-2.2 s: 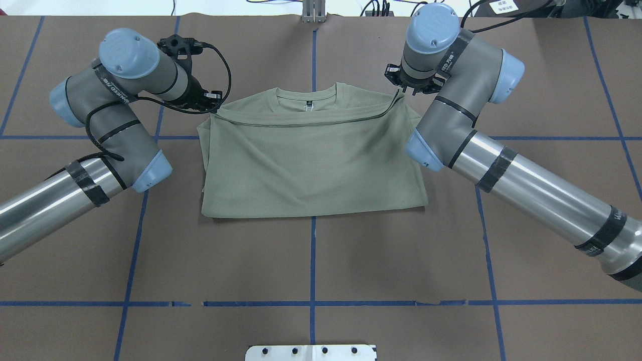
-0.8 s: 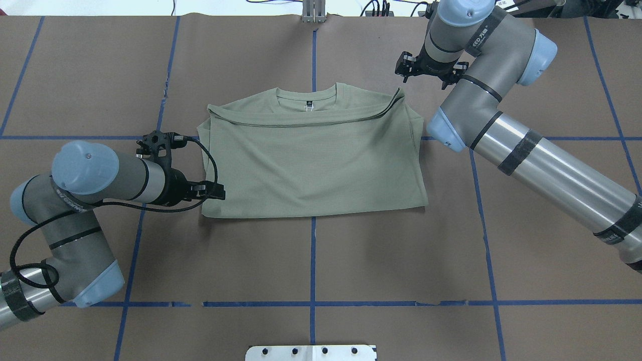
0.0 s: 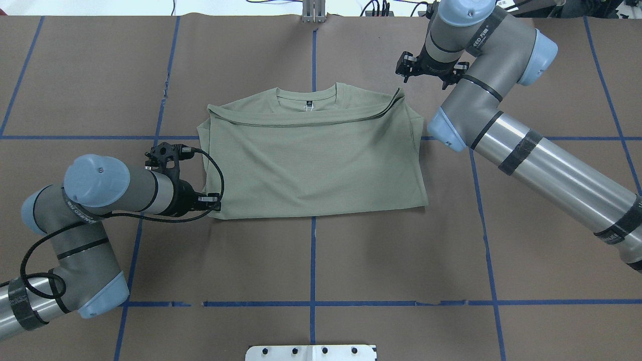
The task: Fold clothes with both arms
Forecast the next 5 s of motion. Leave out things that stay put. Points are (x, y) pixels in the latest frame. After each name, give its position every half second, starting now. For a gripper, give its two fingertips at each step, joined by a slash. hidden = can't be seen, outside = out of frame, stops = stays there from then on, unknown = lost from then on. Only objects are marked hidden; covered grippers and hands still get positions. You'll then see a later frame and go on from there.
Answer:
olive green T-shirt: (313, 155) (294, 152) (255, 145) (228, 130) (222, 126) (222, 126) (222, 126) (222, 126) (222, 126) (226, 129) (238, 139)
robot's left gripper: (215, 206)/(218, 206) (178, 178)/(179, 178) (139, 104)/(140, 104) (139, 54)/(140, 55) (120, 41)/(144, 48) (112, 41)/(144, 50) stops
robot's right gripper: (407, 81)/(442, 87) (408, 82)/(443, 88) (406, 82)/(441, 88) (399, 79)/(434, 85) (366, 76)/(401, 83) (313, 89)/(347, 96) (294, 109)/(324, 114) (289, 115)/(316, 118) (290, 116)/(312, 119) (300, 117)/(301, 118) (301, 121)/(302, 121)

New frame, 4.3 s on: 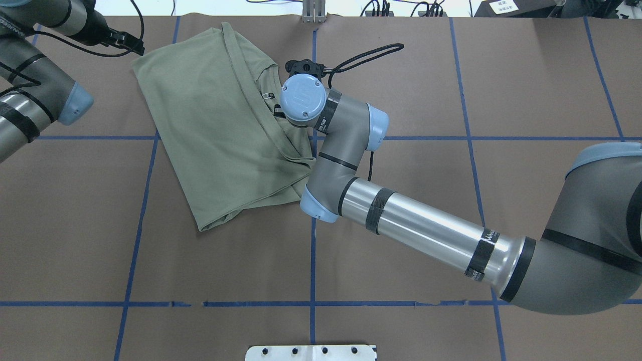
olive green T-shirt: (222, 126) (234, 136) (247, 145) (271, 161) (298, 177) stops
robot's right gripper: (298, 117)/(303, 118) (297, 116)/(298, 116) (320, 150)/(321, 150) (359, 195)/(360, 195) (383, 204)/(387, 204) (356, 199)/(391, 200) (334, 220)/(372, 214) (337, 233)/(373, 221) (340, 240)/(375, 227) (362, 239)/(397, 226) (403, 237)/(440, 223)

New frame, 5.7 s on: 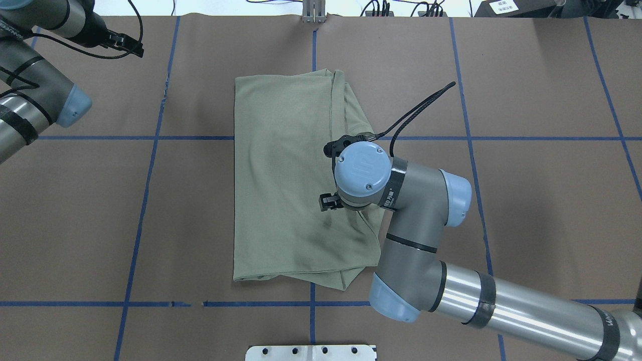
robot's left gripper: (110, 44)/(142, 54) (110, 45)/(142, 54) (110, 45)/(142, 54) (111, 45)/(143, 54) (111, 44)/(143, 53) (115, 46)/(147, 54) (136, 95)/(166, 94) (179, 196)/(210, 187) (231, 259)/(259, 240) (239, 267)/(266, 248) (242, 267)/(266, 250)
robot's right gripper: (339, 207)/(375, 198) (332, 201)/(357, 195) (342, 199)/(350, 197) (357, 189)/(357, 189) (394, 196)/(399, 195) (382, 184)/(408, 180) (374, 171)/(411, 176) (378, 194)/(413, 211) (370, 205)/(404, 223) stops

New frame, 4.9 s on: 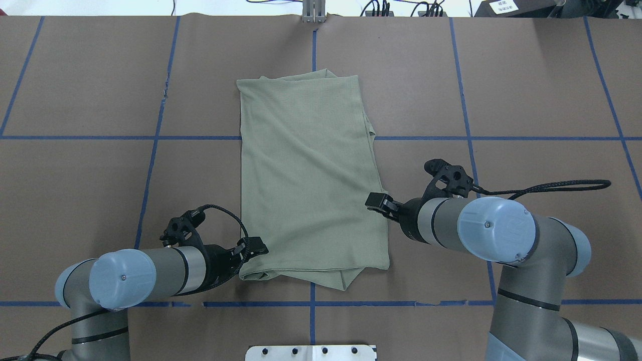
olive green T-shirt: (309, 178) (309, 178) (309, 178) (309, 178) (309, 178) (309, 178) (309, 178) (309, 178) (309, 178) (310, 182) (312, 216)
robot's left gripper: (241, 267)/(266, 249) (243, 273)/(266, 257) (246, 276)/(267, 261) (260, 269)/(261, 268) (262, 269)/(263, 268) (263, 269)/(264, 268) (263, 268)/(264, 268) (263, 268)/(264, 267) (264, 268)/(265, 267) (266, 272)/(267, 271) (258, 288)/(260, 287)
robot's right gripper: (371, 206)/(404, 224) (371, 206)/(404, 225) (370, 209)/(404, 227) (364, 224)/(396, 245) (357, 242)/(387, 269) (350, 245)/(378, 272) (350, 245)/(377, 270) (352, 246)/(368, 262) (356, 251)/(359, 255) (357, 249)/(359, 251) (371, 264)/(373, 267)

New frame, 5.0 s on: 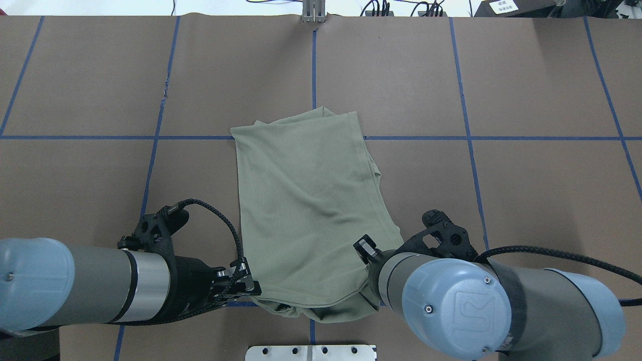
olive green T-shirt: (312, 217) (311, 200) (310, 184) (308, 176) (307, 171) stops
robot's left gripper: (258, 288)/(260, 287) (256, 241)/(258, 240) (253, 167)/(255, 167) (244, 140)/(246, 140) (244, 136)/(249, 135) (212, 113)/(239, 110) (193, 104)/(228, 103) (192, 104)/(227, 102) (191, 104)/(226, 103) (191, 105)/(226, 103) (201, 116)/(236, 115)
robot's right gripper: (371, 264)/(373, 267) (365, 228)/(367, 230) (348, 162)/(350, 164) (340, 140)/(341, 142) (343, 134)/(347, 137) (339, 107)/(366, 126) (318, 139)/(351, 155) (315, 189)/(351, 194) (325, 160)/(360, 164) (366, 113)/(398, 116) (376, 85)/(410, 87)

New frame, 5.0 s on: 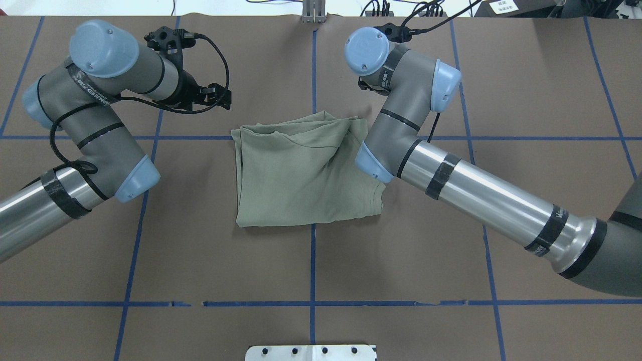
robot's left gripper: (202, 117)/(236, 116) (231, 161)/(265, 161) (238, 156)/(271, 154) (214, 115)/(247, 110) (188, 88)/(222, 85) (151, 62)/(186, 65) (26, 31)/(63, 45) outside outside outside outside
robot's right gripper: (376, 85)/(410, 87) (369, 80)/(404, 81) (369, 79)/(403, 81) (369, 80)/(404, 82) (370, 82)/(405, 83) (410, 70)/(446, 69) (531, 55)/(569, 46) outside outside stops

